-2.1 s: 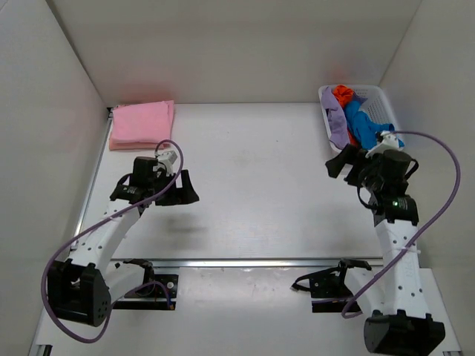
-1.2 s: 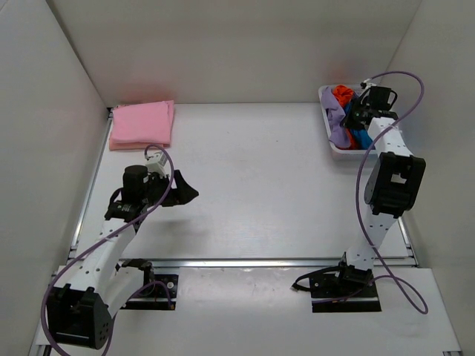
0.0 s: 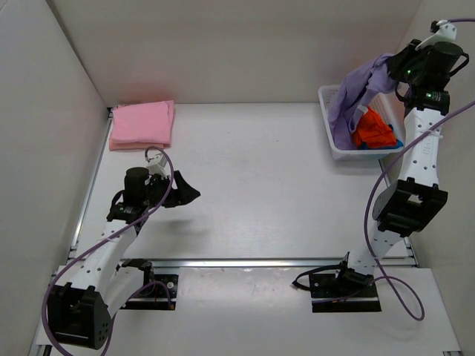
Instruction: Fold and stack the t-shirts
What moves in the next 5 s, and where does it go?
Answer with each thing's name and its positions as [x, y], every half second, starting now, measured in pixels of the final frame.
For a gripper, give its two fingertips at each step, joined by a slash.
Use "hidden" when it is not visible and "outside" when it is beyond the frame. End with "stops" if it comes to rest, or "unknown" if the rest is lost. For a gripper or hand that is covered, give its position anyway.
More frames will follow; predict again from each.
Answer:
purple t-shirt: [358, 96] [366, 88] [367, 96] [317, 144] [245, 195] [245, 195] [244, 195] [244, 194] [244, 188] [241, 186] [239, 197]
orange t-shirt: [370, 128] [370, 131] [360, 126] stops
robot's left gripper: [184, 194]/[199, 192] [186, 196]/[201, 194] [187, 200]/[202, 198] [183, 197]/[198, 194] [204, 209]/[220, 210] [229, 222]/[247, 225] [242, 213]/[260, 214] [253, 216]/[253, 216] [196, 167]/[196, 167] [168, 177]/[168, 177] [152, 191]/[173, 187]
robot's right gripper: [391, 58]/[391, 58] [405, 32]/[405, 32] outside [312, 60]/[312, 60] [269, 143]/[280, 143] [287, 175]/[298, 177] [282, 206]/[291, 208] [277, 212]/[277, 212] [315, 177]/[315, 177] [353, 182]/[353, 182] [330, 198]/[330, 198]

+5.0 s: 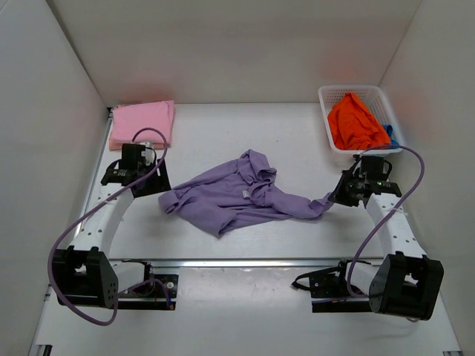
purple t-shirt: [239, 197] [239, 197] [240, 197] [235, 191] [237, 129] [262, 135] [262, 162] [251, 139] [247, 153] [240, 181] [240, 181]
robot's left gripper: [150, 192]/[171, 187] [206, 205]/[227, 203] [208, 212]/[208, 212] [168, 178]/[168, 178] [173, 99]/[173, 99] [136, 82]/[136, 82] [169, 114]/[169, 114] [151, 87]/[151, 87] [162, 189]/[163, 189] [160, 211]/[176, 205] [158, 216]/[174, 212]
robot's right gripper: [330, 198]/[330, 198] [319, 200]/[319, 200] [320, 200]/[320, 200] [336, 192]/[336, 192] [336, 101]/[336, 101] [386, 87]/[386, 87] [351, 82]/[351, 82] [364, 61]/[364, 61] [321, 179]/[321, 179] [320, 210]/[328, 213] [318, 212]/[325, 214]

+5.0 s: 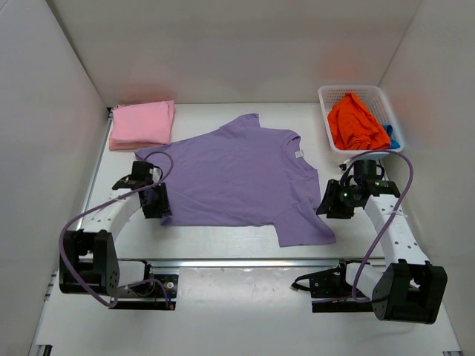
robot's left gripper: [160, 216]/[172, 213] [143, 207]/[150, 206] [154, 198]/[171, 194] [160, 203]/[177, 198] [170, 201]/[172, 201] [168, 189]/[181, 186] [169, 195]/[185, 190] [175, 193]/[180, 192] [177, 193]/[178, 192] [173, 182]/[175, 182] [170, 190]/[183, 186]
robot's right gripper: [318, 212]/[325, 214] [317, 213]/[324, 215] [317, 189]/[327, 192] [310, 190]/[322, 194] [319, 203]/[319, 203] [317, 218]/[317, 218] [318, 217]/[318, 217] [316, 217]/[316, 217] stops

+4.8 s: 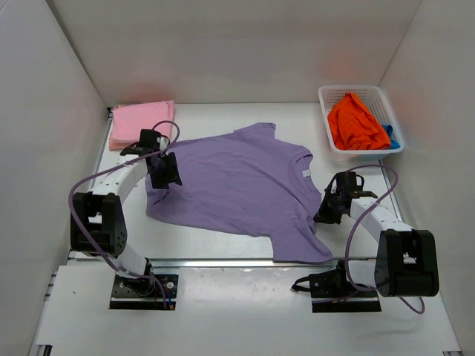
robot's left gripper: [169, 187]/[182, 183] [170, 193]/[181, 189] [173, 194]/[176, 193] [171, 191]/[171, 191] [159, 201]/[159, 201] [158, 205]/[158, 205] [158, 205]/[158, 205] [159, 205]/[160, 205] [160, 206]/[161, 206] [161, 206]/[162, 205] [164, 201]/[164, 201]
robot's right gripper: [314, 219]/[314, 219] [313, 219]/[313, 219] [312, 218]/[312, 218] [313, 219]/[313, 219] [326, 216]/[329, 217] [314, 220]/[327, 225] [310, 229]/[322, 233] [311, 231]/[319, 233] [310, 233]/[320, 236] [311, 243]/[311, 243] [316, 194]/[316, 194]

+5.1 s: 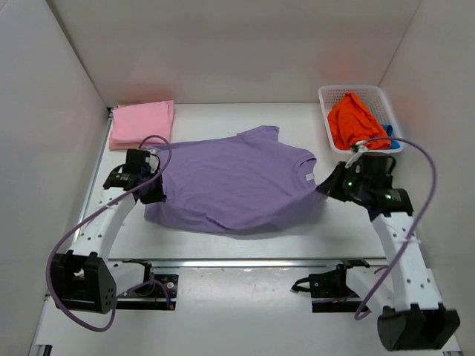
purple t-shirt: [235, 184] [258, 164] [295, 192] [245, 194] [250, 113] [239, 149] [239, 176] [238, 182] [237, 176] [237, 172] [237, 171]
robot's left gripper: [164, 199]/[164, 199] [162, 130]/[162, 130] [122, 80]/[122, 80] [154, 109]/[154, 109] [116, 61]/[116, 61] [141, 158]/[141, 158] [142, 203]/[142, 203] [146, 204]/[146, 204] [150, 184]/[150, 184] [152, 180]/[152, 180] [147, 179]/[155, 176]
robot's right gripper: [318, 188]/[318, 188] [352, 134]/[352, 134] [390, 105]/[390, 105] [333, 107]/[333, 107] [357, 64]/[357, 64] [321, 155]/[321, 155] [307, 220]/[307, 220] [312, 217]/[312, 217] [315, 197]/[315, 197] [312, 186]/[312, 186] [312, 165]/[319, 169]

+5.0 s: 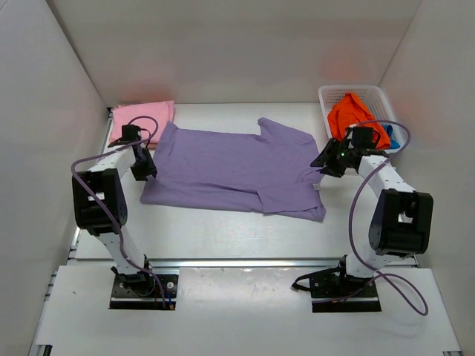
purple t-shirt: [237, 171] [236, 175] [235, 179] [236, 187] stops
robot's left gripper: [147, 179]/[155, 176] [164, 194]/[168, 193] [162, 206]/[164, 206] [154, 216]/[162, 216] [146, 174]/[159, 173] [152, 158]/[168, 157] [150, 156]/[170, 155] [162, 158]/[162, 158] [161, 166]/[161, 166] stops
robot's right gripper: [312, 165]/[319, 169] [289, 187]/[292, 188] [290, 205]/[292, 206] [297, 221]/[299, 221] [298, 189]/[299, 190] [296, 179]/[298, 179] [290, 174]/[291, 175] [287, 161]/[289, 161] [289, 134]/[298, 135] [289, 140]/[296, 140] [291, 141]/[298, 142]

